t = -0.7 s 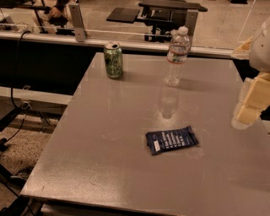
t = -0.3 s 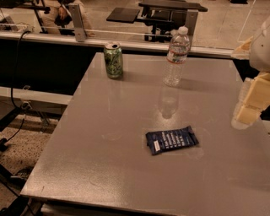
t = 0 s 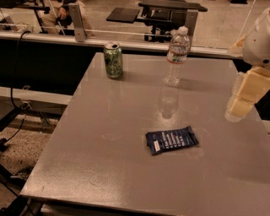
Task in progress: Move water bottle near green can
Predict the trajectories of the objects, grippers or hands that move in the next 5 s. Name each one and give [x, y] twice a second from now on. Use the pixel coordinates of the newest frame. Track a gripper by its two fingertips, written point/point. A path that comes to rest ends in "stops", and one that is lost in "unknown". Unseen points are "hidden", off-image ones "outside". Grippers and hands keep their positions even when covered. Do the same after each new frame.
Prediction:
clear plastic water bottle: [176, 58] [176, 58] [176, 58] [176, 58] [176, 58] [176, 58] [174, 55] [169, 51] [157, 46] [147, 44] [140, 48]
robot gripper: [231, 118]/[229, 51] [219, 102]/[228, 42] [208, 86]/[225, 36] [199, 75]/[218, 34] [189, 69]/[205, 35] [180, 63]/[191, 36] [175, 58]/[180, 40] [169, 53]/[171, 42] [159, 49]/[160, 38] [149, 46]/[150, 36] [142, 50]/[143, 40]

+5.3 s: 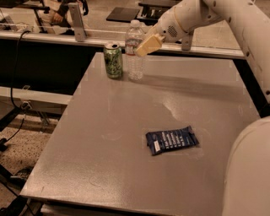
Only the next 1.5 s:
robot gripper: [137, 53]/[139, 42] [135, 55]/[137, 44] [134, 58]/[138, 41] [133, 62]/[139, 38]

